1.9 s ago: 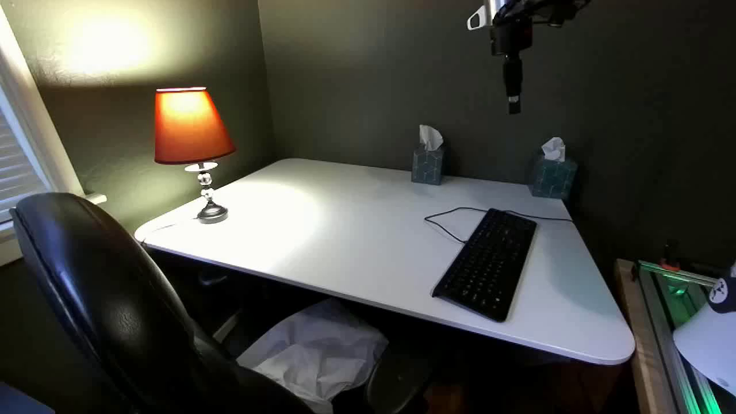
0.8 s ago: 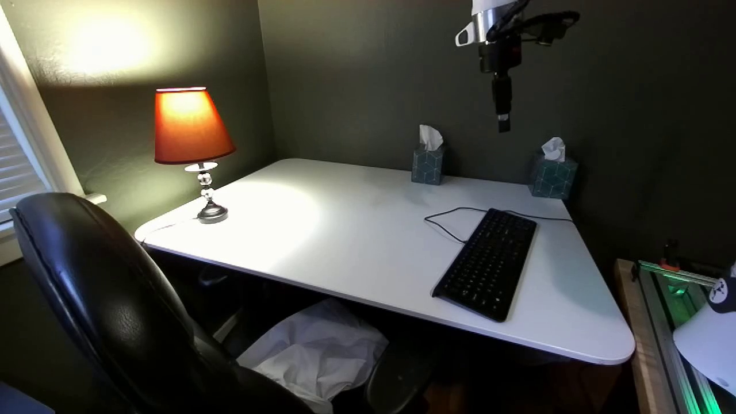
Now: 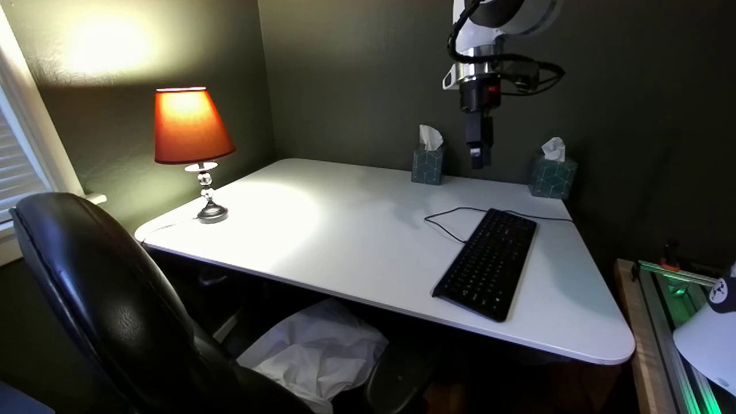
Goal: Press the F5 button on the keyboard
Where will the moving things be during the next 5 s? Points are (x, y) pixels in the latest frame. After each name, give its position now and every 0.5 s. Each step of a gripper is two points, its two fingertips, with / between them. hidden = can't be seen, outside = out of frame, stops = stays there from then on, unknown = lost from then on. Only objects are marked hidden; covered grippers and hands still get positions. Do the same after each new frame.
gripper: (486, 166)/(480, 170) (486, 167)/(479, 170) (488, 176)/(481, 181) (484, 191)/(474, 198) (477, 203)/(464, 213) (480, 214)/(468, 224) (479, 226)/(476, 230) (475, 232)/(475, 232) (473, 236)/(473, 237) (477, 242)/(477, 242) (479, 248)/(478, 248)

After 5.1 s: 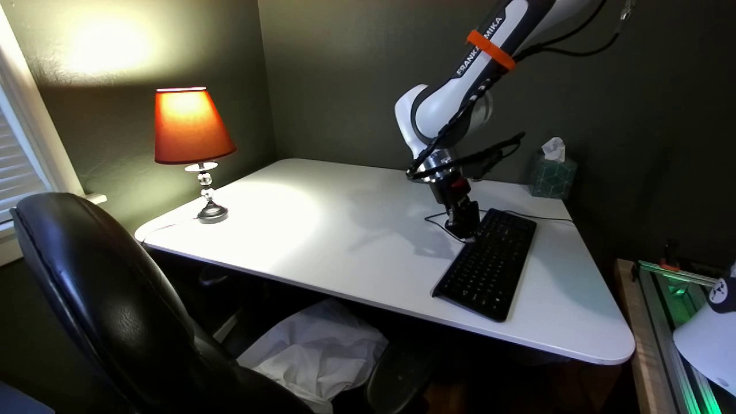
gripper: (479, 249)/(479, 249) (476, 252)/(476, 252) (476, 255)/(476, 256) (475, 257)/(475, 258) (473, 259)/(473, 259) stops

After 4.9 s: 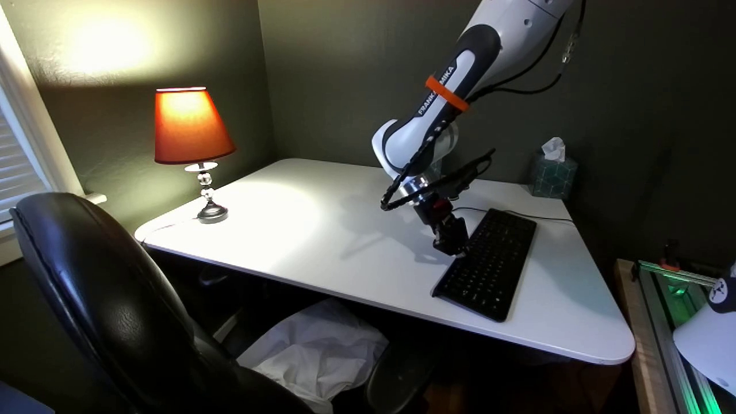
gripper: (471, 263)/(471, 263) (471, 263)/(471, 263) (471, 263)/(471, 263) (470, 263)/(470, 263) (470, 264)/(470, 264) (470, 264)/(470, 264) (469, 262)/(469, 262) (469, 259)/(467, 264) (468, 246)/(461, 262) (469, 236)/(460, 256) (472, 230)/(463, 250)

